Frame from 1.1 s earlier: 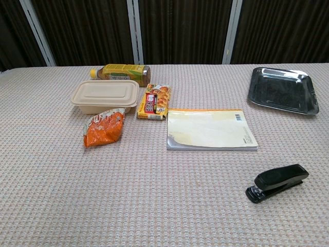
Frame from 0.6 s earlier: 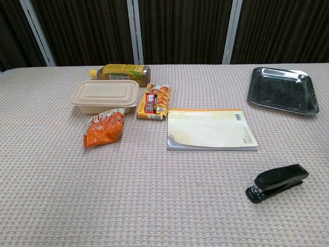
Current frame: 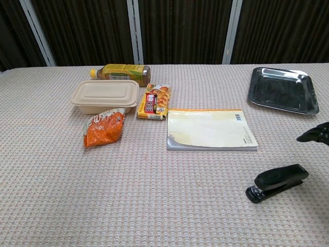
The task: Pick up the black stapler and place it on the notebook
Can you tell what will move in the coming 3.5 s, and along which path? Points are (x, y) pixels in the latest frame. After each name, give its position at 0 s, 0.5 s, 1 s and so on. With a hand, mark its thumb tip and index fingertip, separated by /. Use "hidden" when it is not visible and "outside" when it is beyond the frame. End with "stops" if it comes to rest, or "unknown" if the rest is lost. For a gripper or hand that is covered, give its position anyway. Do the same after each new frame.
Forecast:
black stapler: (277, 183) (277, 183) (279, 183) (277, 171) (254, 140) (217, 119) (196, 123) (201, 126)
robot hand: (328, 198)/(297, 139) (309, 197)/(272, 152) (290, 193)/(268, 168) (279, 176)/(269, 161) (256, 146)/(247, 130) (219, 124)/(211, 109) (197, 127)/(189, 113) (212, 119)/(193, 95)

